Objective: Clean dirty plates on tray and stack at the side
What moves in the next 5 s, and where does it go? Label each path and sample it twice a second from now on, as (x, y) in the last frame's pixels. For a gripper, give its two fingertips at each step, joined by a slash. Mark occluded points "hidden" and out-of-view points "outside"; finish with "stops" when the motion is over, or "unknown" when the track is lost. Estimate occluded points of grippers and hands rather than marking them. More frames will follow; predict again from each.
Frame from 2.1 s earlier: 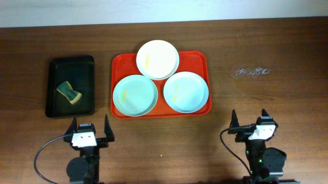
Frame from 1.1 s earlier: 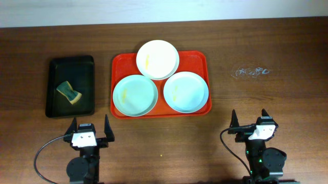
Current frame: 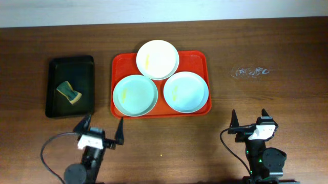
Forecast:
green and yellow sponge: (69, 93) hidden (69, 93) (71, 94) (71, 88) (68, 89) (67, 91) (67, 91) (58, 72) (64, 60) (140, 98)
black water tray: (71, 86) (71, 86) (71, 86) (71, 86) (72, 79) stops
left gripper: (90, 114)/(122, 117) (82, 69)/(108, 76) (56, 86)/(68, 77) (66, 97)/(77, 84) (66, 91)/(74, 83) (64, 92)/(71, 86) (63, 95)/(72, 86) (63, 94)/(71, 87) (55, 74)/(61, 68) (61, 63)/(67, 55) (137, 98)/(144, 98)

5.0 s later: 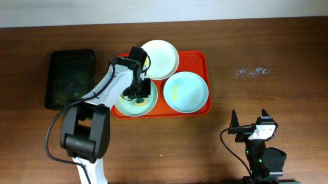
green and yellow sponge: (140, 98) (140, 97) (140, 97) (140, 97) (140, 97) (141, 97) (141, 97) (142, 97) (142, 98) (139, 99) (124, 96)
left gripper: (137, 98)/(144, 98) (85, 62)/(97, 56) (81, 72)/(95, 65) (78, 76)/(95, 67) (79, 77)/(97, 68) (86, 79)/(103, 72) (93, 81)/(110, 76) (104, 85)/(120, 81) (130, 95)/(144, 92) (136, 98)/(142, 97) (120, 96)/(127, 94)
right gripper: (234, 109)/(263, 108) (234, 109)/(263, 108) (233, 108)/(267, 91) (200, 63)/(208, 33) (161, 81)/(165, 76) (159, 86)/(163, 83) (157, 90)/(161, 90) (155, 94)/(159, 96) stops

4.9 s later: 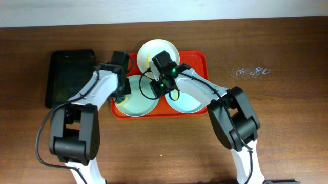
green and yellow sponge: (121, 97) (134, 93) (135, 99) (115, 95) (77, 93) (69, 93) (69, 92) (69, 92) stops
pale green plate: (136, 96) (136, 96) (135, 97) (139, 98) (139, 61) hidden (180, 54) (239, 54) (237, 65) stops
left gripper: (118, 97)/(125, 96) (131, 93)/(137, 90) (132, 98)/(139, 96) (112, 95)/(118, 93) (73, 93)/(79, 89) (64, 93)/(71, 88) (64, 92)/(71, 88) (64, 92)/(71, 87) (65, 91)/(72, 87) stops
right gripper: (155, 94)/(159, 96) (155, 94)/(159, 96) (154, 95)/(158, 96) (155, 92)/(159, 94) (153, 62)/(157, 63) (146, 66)/(150, 67) (179, 54)/(184, 55) (259, 52)/(263, 54) (239, 50)/(247, 56) (176, 56)/(181, 58) (174, 59)/(179, 61)

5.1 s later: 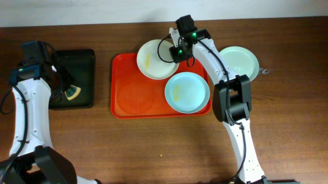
green and yellow sponge: (71, 91) (71, 91) (76, 90) (106, 82) (132, 85) (132, 89) (129, 93) (110, 92) (79, 90) stops
white plate: (158, 59) (145, 78) (139, 87) (136, 88) (134, 87) (133, 87) (133, 87) (134, 84) (141, 61) (150, 54) (173, 60)
left gripper: (67, 91)/(73, 86) (67, 91)/(73, 86) (71, 90)/(78, 85) (102, 82)/(108, 77) (128, 85)/(135, 81) (129, 89)/(135, 86) (125, 92)/(132, 90) (107, 92)/(113, 89) (74, 89)/(81, 84) stops
right gripper: (174, 59)/(178, 61) (162, 70)/(166, 72) (155, 78)/(159, 80) (153, 80)/(157, 81) (150, 80)/(154, 81) (150, 81)/(154, 81) (150, 81)/(154, 81) (149, 78)/(153, 79) (150, 58)/(154, 58) (146, 41)/(152, 39) (172, 54)/(177, 53)

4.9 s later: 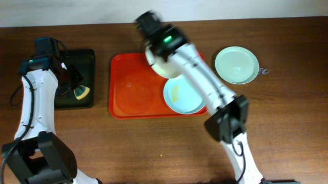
green and yellow sponge: (80, 90) (80, 90) (80, 90) (80, 90) (80, 90) (80, 90) (80, 90) (80, 90) (80, 90) (76, 81) (71, 80)
white plate: (165, 59) (225, 63) (237, 64) stops
light blue plate: (186, 93) (186, 93) (186, 93) (186, 93) (186, 92) (186, 92) (169, 94) (165, 94) (160, 86) (152, 78) (150, 86)
left gripper: (76, 89)/(83, 85) (76, 89)/(83, 85) (76, 89)/(83, 84) (76, 89)/(83, 84) (76, 89)/(83, 84) (76, 89)/(83, 84) (76, 89)/(83, 84) (76, 89)/(83, 84) (76, 89)/(83, 84) (72, 81)/(78, 76) (67, 81)/(73, 76)
right gripper: (161, 53)/(166, 51) (241, 63)/(245, 64) (246, 54)/(253, 54) (207, 70)/(215, 68) (186, 82)/(192, 79) (188, 84)/(194, 82) (180, 84)/(189, 80) (181, 87)/(192, 86) (176, 82)/(183, 82) (169, 77)/(174, 77) (156, 81)/(173, 80)

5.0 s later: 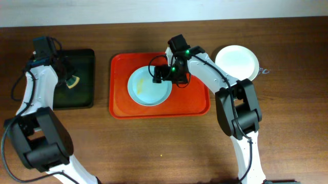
green and yellow sponge: (71, 80) (75, 87) (99, 74) (133, 84) (133, 91) (133, 89) (134, 86) (126, 93) (76, 77) (78, 84) (76, 84)
light blue plate: (150, 86) (150, 86) (148, 88) (145, 91) (145, 90) (143, 89) (142, 88) (141, 87) (142, 87) (142, 87) (148, 62)
left gripper: (67, 81)/(73, 76) (71, 88)/(77, 83) (95, 75)/(101, 69) (130, 85)/(136, 81) (129, 90)/(136, 87) (130, 88)/(137, 85) (131, 85)/(137, 82) (122, 92)/(129, 90) (72, 77)/(79, 73) (74, 84)/(81, 80) (65, 74)/(77, 66)
right gripper: (156, 81)/(173, 80) (165, 84)/(172, 84) (164, 85)/(170, 85) (162, 87)/(167, 87) (162, 87)/(167, 87) (162, 86)/(166, 87) (161, 86)/(166, 86) (160, 86)/(165, 86) (161, 86)/(166, 86) (161, 86)/(166, 86) (162, 62)/(166, 62)

